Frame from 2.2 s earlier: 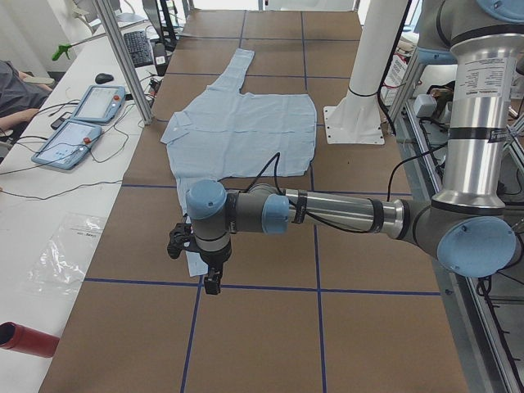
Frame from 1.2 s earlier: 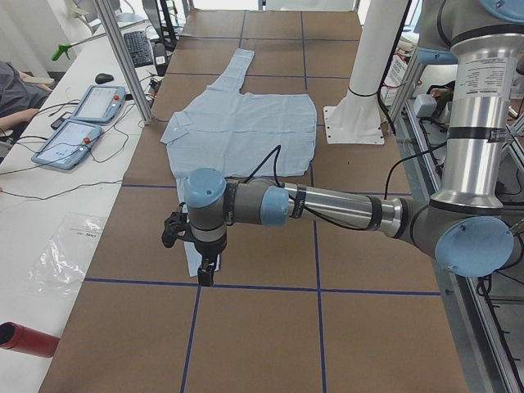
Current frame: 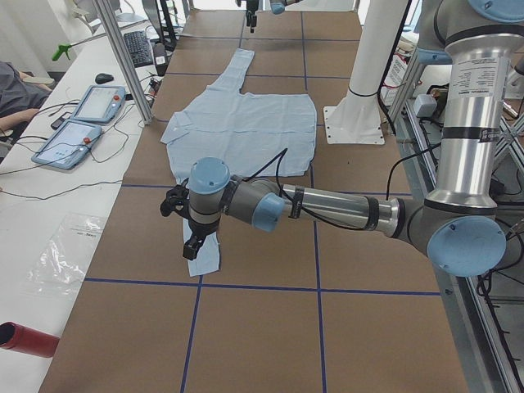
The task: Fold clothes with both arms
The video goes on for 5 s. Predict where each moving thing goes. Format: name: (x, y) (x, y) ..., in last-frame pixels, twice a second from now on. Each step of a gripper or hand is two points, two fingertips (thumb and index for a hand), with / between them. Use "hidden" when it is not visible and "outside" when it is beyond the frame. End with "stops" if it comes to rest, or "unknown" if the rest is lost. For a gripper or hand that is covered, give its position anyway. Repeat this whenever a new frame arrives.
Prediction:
human hand on the left: (27, 76)/(33, 78) (37, 67)/(40, 66) (47, 57)/(48, 54) (58, 48)/(55, 41) (38, 69)/(39, 69) (18, 92)/(21, 97) stops
human hand on the right: (36, 110)/(39, 113) (36, 110)/(39, 113) (36, 110)/(39, 113) (36, 110)/(39, 113) (22, 111)/(27, 116) (7, 113)/(14, 120) stops
robot's left gripper: (193, 255)/(209, 231) (193, 256)/(209, 231) (193, 255)/(209, 231) (193, 254)/(209, 230) (191, 253)/(207, 229) (190, 253)/(207, 229) (191, 254)/(207, 230) (191, 259)/(207, 235) (190, 268)/(206, 244) (191, 272)/(206, 247) (191, 275)/(206, 249)
robot's right gripper: (253, 34)/(250, 28) (251, 45)/(249, 39) (251, 54)/(250, 47) (253, 55)/(253, 49) (253, 55)/(253, 51) (252, 54)/(252, 53) (247, 49)/(247, 49) (240, 52)/(240, 52) (235, 74)/(235, 74) (222, 98)/(222, 98) (218, 113)/(218, 113)

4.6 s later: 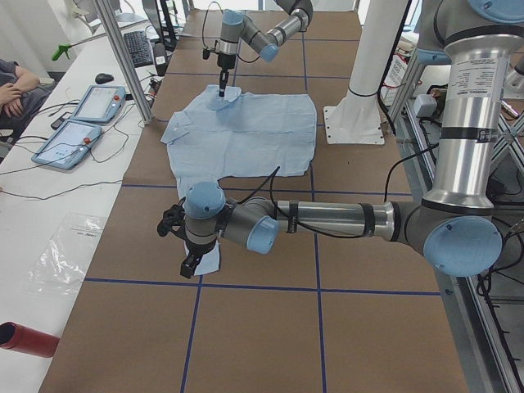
robot's left gripper: (191, 272)/(206, 247) (191, 275)/(207, 250) (190, 278)/(206, 252) (190, 280)/(205, 254) (189, 279)/(205, 254) (187, 277)/(203, 252) (187, 273)/(200, 247) (198, 257)/(203, 232) (212, 268)/(211, 244) (210, 277)/(209, 255) (214, 274)/(214, 254)
robot's right gripper: (221, 100)/(221, 100) (218, 114)/(218, 114) (220, 124)/(220, 124) (223, 131)/(223, 131) (224, 135)/(224, 135) (228, 142)/(228, 137) (233, 138)/(232, 128) (235, 113)/(236, 102) (236, 91)/(237, 81) (239, 79)/(239, 70) (239, 79)/(239, 69)

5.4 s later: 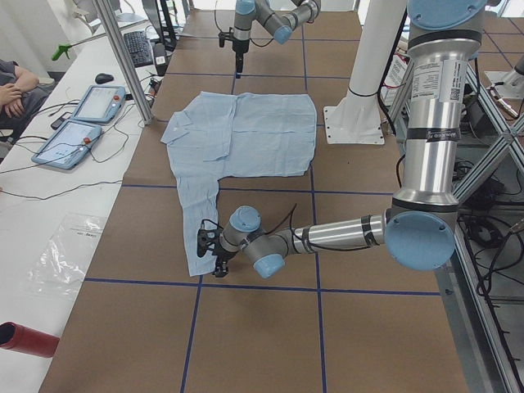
light blue long-sleeved shirt: (236, 146) (236, 146) (236, 146) (236, 144) (237, 142) (237, 140) (239, 138) stops
human hand on the left: (16, 88)/(22, 93) (16, 87)/(21, 92) (15, 86)/(20, 91) (14, 86)/(20, 91) (14, 85)/(20, 90) (14, 85)/(20, 90) (11, 87)/(17, 92) (9, 88)/(14, 94) stops
robot's left gripper: (215, 273)/(215, 255) (214, 272)/(214, 258) (214, 271)/(214, 259) (212, 261)/(212, 259) (210, 247)/(210, 247) (204, 185)/(204, 185) (206, 136)/(206, 136) (208, 104)/(207, 104) (215, 88)/(215, 88) (226, 92)/(225, 91) (248, 92)/(244, 85)
robot's right gripper: (239, 79)/(239, 70) (239, 79)/(239, 70) (239, 79)/(239, 69) (239, 79)/(239, 69) (239, 78)/(239, 69) (242, 74)/(241, 65) (241, 64)/(240, 54) (241, 57)/(240, 48) stops

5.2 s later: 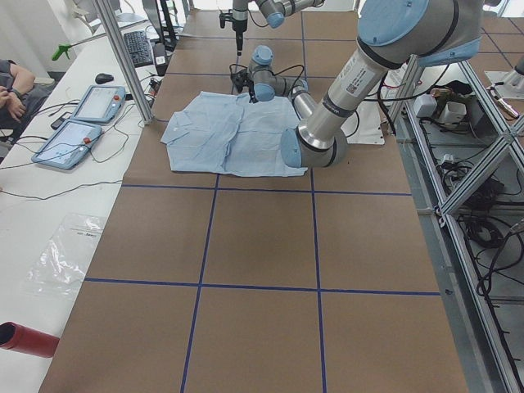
human hand on the left: (7, 90)/(11, 96) (7, 90)/(11, 96) (7, 90)/(11, 96) (7, 90)/(11, 96) (7, 91)/(12, 97) (10, 91)/(15, 97) (16, 90)/(24, 97) (17, 91)/(25, 97) stops
robot's left gripper: (250, 101)/(243, 86) (253, 111)/(247, 94) (257, 125)/(254, 107) (265, 131)/(263, 113) (266, 128)/(264, 110) (266, 127)/(265, 108) stops
robot's right gripper: (240, 56)/(240, 47) (248, 55)/(248, 47) (271, 72)/(271, 64) (296, 92)/(295, 82) (302, 96)/(302, 86) (301, 97)/(301, 87) (300, 98)/(300, 89) (301, 98)/(301, 90) (303, 99)/(303, 92) stops

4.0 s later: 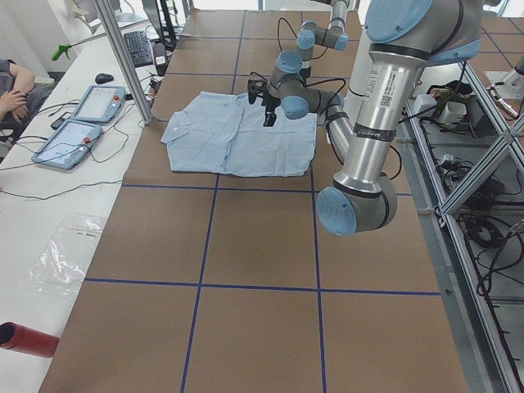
robot's left gripper: (265, 126)/(263, 107) (265, 125)/(263, 106) (265, 124)/(263, 106) (264, 124)/(263, 106) (264, 126)/(263, 107) (270, 142)/(267, 124) (288, 167)/(284, 150) (298, 172)/(294, 157) (298, 175)/(294, 163) (298, 176)/(294, 167) (299, 177)/(297, 169)

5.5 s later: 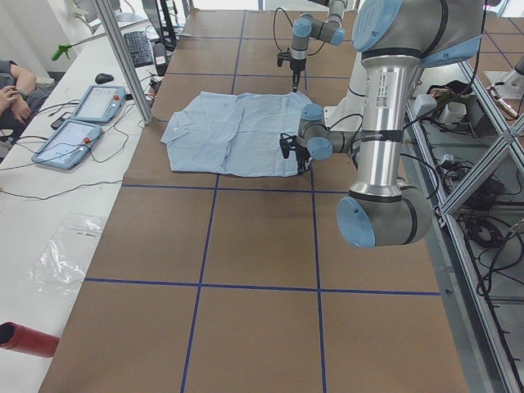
light blue long-sleeved shirt: (241, 135) (239, 135) (238, 134) (236, 134) (232, 134) (226, 133) (219, 132) (214, 131) (211, 131) stops
robot's left gripper: (300, 176)/(299, 170) (300, 169)/(300, 169) (297, 167)/(297, 167) (287, 167)/(287, 167) (283, 167)/(283, 167) (276, 158)/(276, 158) (252, 148)/(252, 148) (223, 137)/(223, 137) (200, 141)/(200, 141) (187, 149)/(187, 149) (181, 160)/(181, 160)
robot's right gripper: (296, 92)/(296, 92) (294, 91)/(294, 91) (289, 87)/(289, 87) (286, 85)/(286, 85) (282, 81)/(282, 81) (276, 76)/(276, 76) (262, 68)/(262, 68) (239, 60)/(239, 60) (219, 65)/(219, 65) (209, 71)/(209, 71) (207, 74)/(207, 74)

